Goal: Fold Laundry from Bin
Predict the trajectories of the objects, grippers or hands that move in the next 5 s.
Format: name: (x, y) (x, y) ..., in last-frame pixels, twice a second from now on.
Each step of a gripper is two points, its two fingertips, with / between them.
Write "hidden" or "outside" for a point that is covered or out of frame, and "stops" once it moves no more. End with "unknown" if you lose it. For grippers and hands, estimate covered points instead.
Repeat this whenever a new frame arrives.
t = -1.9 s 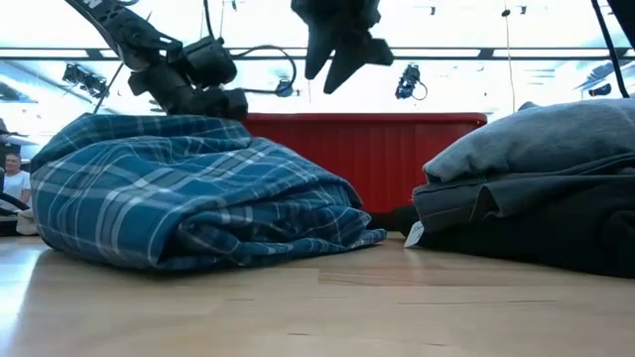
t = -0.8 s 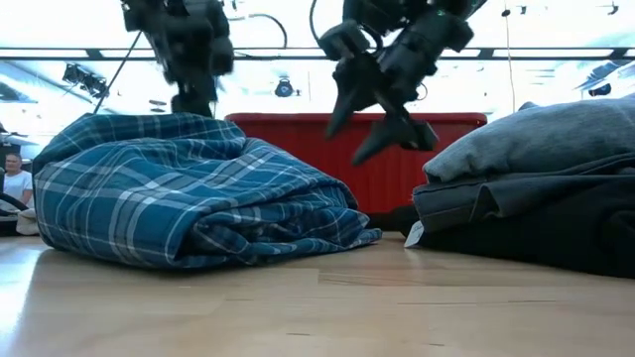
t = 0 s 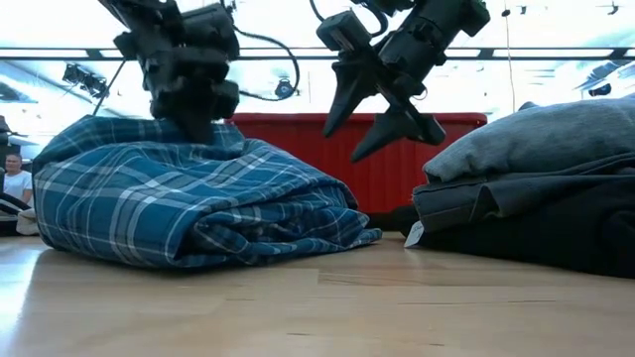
blue plaid garment: (185, 198) (174, 188) (142, 190) (142, 187) (143, 181) (144, 174) (142, 182) (139, 190) (140, 192) (144, 192) (151, 195)
robot's left gripper: (201, 174)/(211, 153) (183, 123)/(183, 122) (145, 126)/(144, 126) (151, 116)/(151, 116) (159, 126)/(159, 125) (175, 109)/(174, 109) (164, 124)/(163, 124) (167, 129)/(161, 121) (190, 102)/(183, 71) (242, 106)/(237, 51) (238, 139)/(244, 95)
robot's right gripper: (328, 137)/(354, 161) (328, 121)/(353, 148) (308, 165)/(328, 185) (292, 214)/(313, 227) (269, 191)/(270, 192) (273, 73)/(273, 74) (304, 136)/(305, 137) (292, 122)/(296, 129) (287, 118)/(297, 132) (266, 92)/(275, 107) (310, 87)/(319, 106)

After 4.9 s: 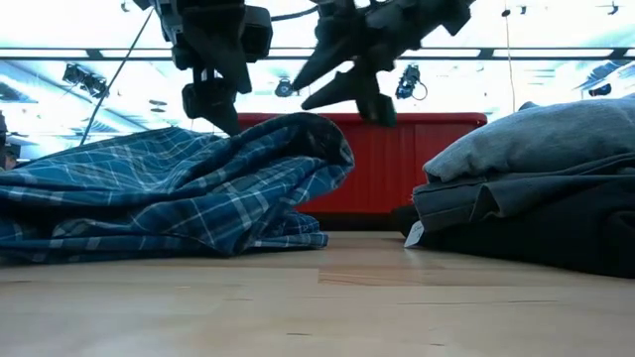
blue plaid garment: (151, 194) (149, 196) (150, 197) (151, 198) (152, 199) (144, 201) (143, 198) (142, 196) (141, 195) (134, 183) (134, 183)
robot's left gripper: (240, 137)/(246, 91) (237, 140)/(246, 97) (230, 143)/(239, 101) (226, 141)/(238, 93) (225, 140)/(236, 90) (231, 137)/(243, 85) (225, 120)/(229, 56) (239, 132)/(253, 79) (232, 161)/(235, 155) (193, 134)/(193, 134) (192, 133)/(192, 132)
robot's right gripper: (290, 88)/(299, 106) (325, 164)/(337, 179) (304, 194)/(306, 196) (277, 113)/(278, 115) (343, 168)/(369, 190) (337, 240)/(353, 244) (303, 151)/(303, 152) (260, 90)/(260, 90) (253, 79)/(254, 81) (274, 121)/(285, 134) (268, 209)/(284, 211)

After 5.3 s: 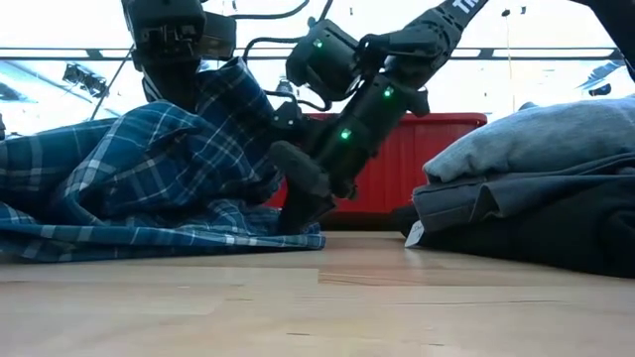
blue plaid garment: (134, 183) (134, 183) (131, 183) (131, 183) (129, 182) (144, 178) (156, 177) (161, 183) (165, 184) (194, 185) (231, 183)
robot's left gripper: (193, 132)/(194, 132) (196, 133)/(196, 133) (200, 130)/(200, 129) (201, 130)/(201, 129) (197, 131)/(197, 130) (200, 132)/(201, 132) (215, 128)/(215, 127) (220, 126)/(221, 125) (226, 132)/(227, 131) (231, 139)/(231, 138) (234, 124)/(234, 124)
robot's right gripper: (277, 232)/(282, 231) (267, 163)/(268, 163) (226, 192)/(250, 205) (232, 238)/(250, 240) (239, 209)/(240, 209) (240, 106)/(240, 107) (241, 92)/(242, 96) (261, 85)/(260, 117) (288, 57)/(274, 93) (295, 243)/(294, 230) (341, 222)/(347, 209)

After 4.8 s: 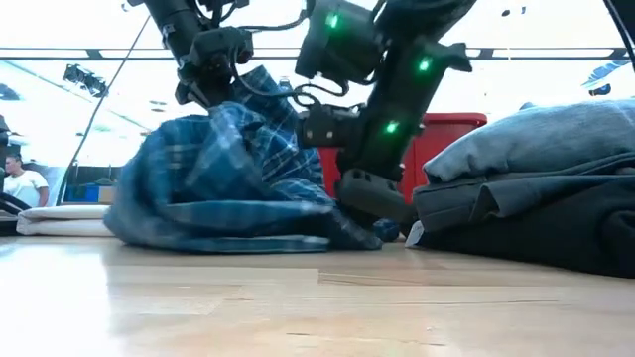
blue plaid garment: (230, 183) (233, 183) (234, 182) (234, 182) (234, 182) (239, 181) (262, 171) (283, 152) (280, 170) (271, 188) (257, 183)
robot's left gripper: (235, 129)/(236, 128) (228, 121)/(229, 120) (235, 117)/(236, 116) (234, 117)/(235, 116) (233, 117)/(234, 117) (231, 118)/(232, 118) (229, 120)/(229, 119) (241, 113)/(242, 112) (244, 111)/(245, 110) (243, 107)/(244, 106) (229, 92)/(230, 91)
robot's right gripper: (338, 242)/(339, 223) (329, 139)/(344, 147) (345, 172)/(353, 171) (343, 206)/(351, 201) (324, 182)/(338, 180) (300, 178)/(326, 182) (305, 161)/(307, 162) (310, 52)/(311, 53) (326, 99)/(327, 101) (309, 216)/(328, 233) (320, 146)/(338, 157)

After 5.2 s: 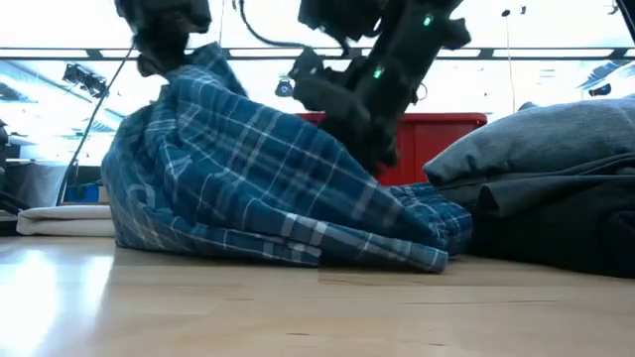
blue plaid garment: (250, 181) (226, 171) (201, 161) (202, 164) (218, 177) (223, 174) (221, 174) (167, 202) (148, 210) (140, 210) (134, 209)
robot's left gripper: (199, 97)/(199, 96) (183, 70)/(184, 70) (205, 42)/(205, 41) (271, 38)/(270, 37) (271, 152)/(268, 150) (281, 102)/(245, 34) (174, 162)/(141, 132) (116, 238)/(76, 239) (111, 210)/(64, 195) (138, 187)/(112, 174) (94, 224)/(67, 223)
robot's right gripper: (313, 200)/(330, 204) (267, 184)/(283, 190) (278, 112)/(297, 134) (357, 67)/(376, 84) (374, 56)/(392, 71) (374, 53)/(391, 69) (283, 46)/(300, 74) (253, 174)/(273, 192) (362, 145)/(370, 156) (235, 109)/(251, 119) (289, 202)/(301, 203)

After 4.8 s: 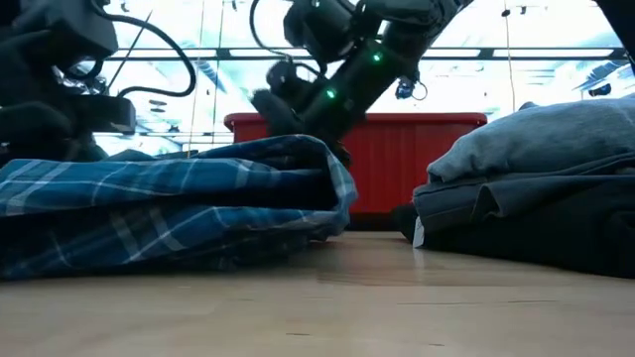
blue plaid garment: (134, 209) (134, 209) (131, 209) (110, 207) (83, 210) (94, 212) (105, 215) (176, 214) (193, 214) (193, 214) (218, 211)
robot's left gripper: (96, 223)/(71, 222) (92, 215)/(65, 210) (174, 159)/(152, 134) (110, 231)/(58, 235) (134, 124)/(86, 79) (66, 170)/(8, 148) (46, 172)/outside (43, 171)/outside (37, 234)/outside (72, 240)/(32, 234) (152, 221)/(134, 196)
robot's right gripper: (252, 178)/(267, 183) (341, 189)/(348, 189) (214, 84)/(224, 97) (251, 198)/(259, 205) (313, 138)/(316, 144) (201, 94)/(210, 106) (153, 196)/(163, 200) (270, 236)/(272, 236) (279, 138)/(282, 141) (249, 175)/(253, 179) (252, 230)/(256, 232)

